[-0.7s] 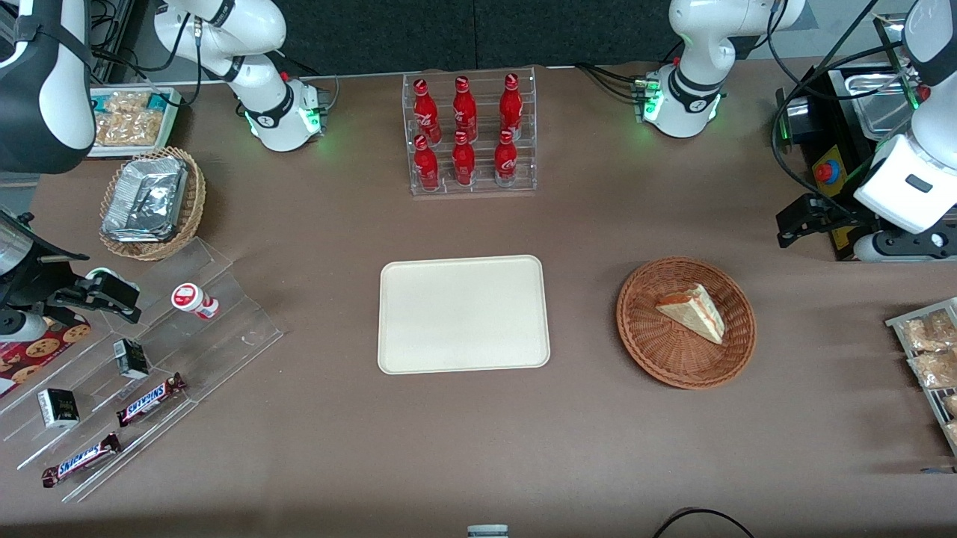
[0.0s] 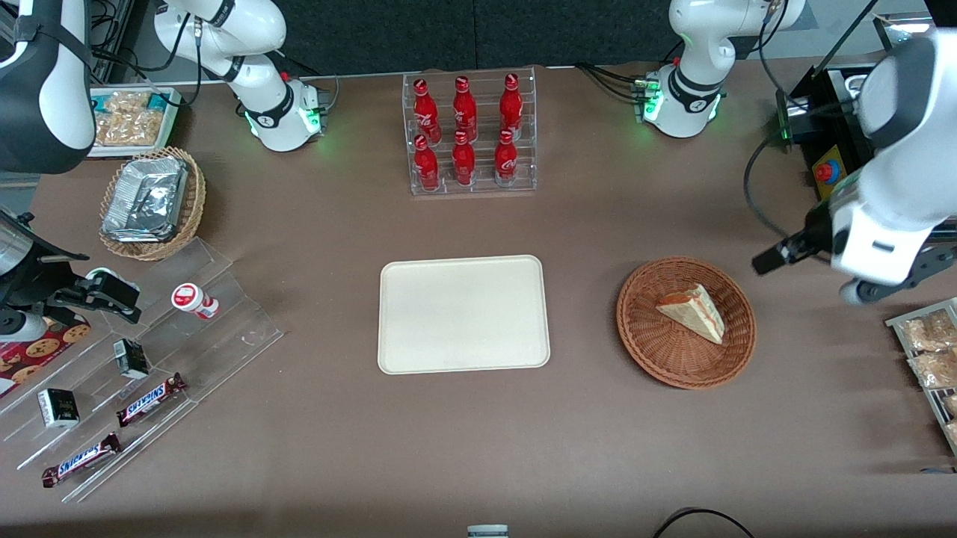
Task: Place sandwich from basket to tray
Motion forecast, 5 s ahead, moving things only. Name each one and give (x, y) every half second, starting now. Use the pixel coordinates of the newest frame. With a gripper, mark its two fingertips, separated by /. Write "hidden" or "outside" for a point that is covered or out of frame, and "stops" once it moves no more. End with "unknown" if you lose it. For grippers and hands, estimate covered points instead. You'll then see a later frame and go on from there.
triangular sandwich: (692, 312) (692, 312) (692, 312) (692, 314) (693, 317) (656, 318) (580, 316) (514, 316) (493, 317) (473, 319) hidden
gripper: (758, 268)/(807, 245) (722, 315)/(743, 276) (696, 312)/(711, 277) (684, 318)/(698, 285) (685, 313)/(691, 298) (674, 311)/(678, 305) (590, 286)/(597, 282) (497, 284)/(505, 282) (463, 293)/(471, 292) (459, 304)/(470, 303) (450, 318)/(489, 311)

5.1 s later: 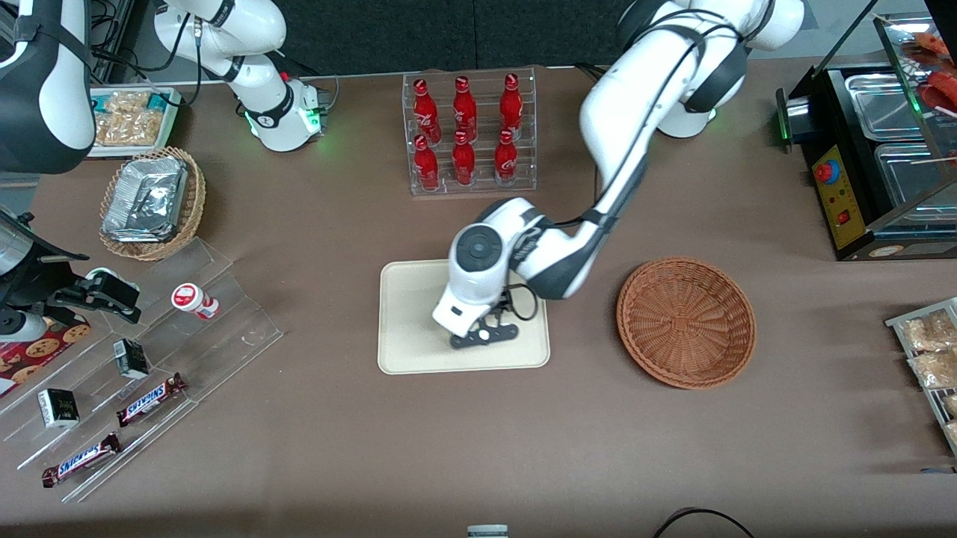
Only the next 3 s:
gripper: (454, 322)/(494, 315) (521, 320)/(567, 313) (634, 294)/(679, 291) (730, 253)/(780, 252) (776, 220)/(836, 219) (797, 205)/(861, 204) (791, 204)/(856, 203)

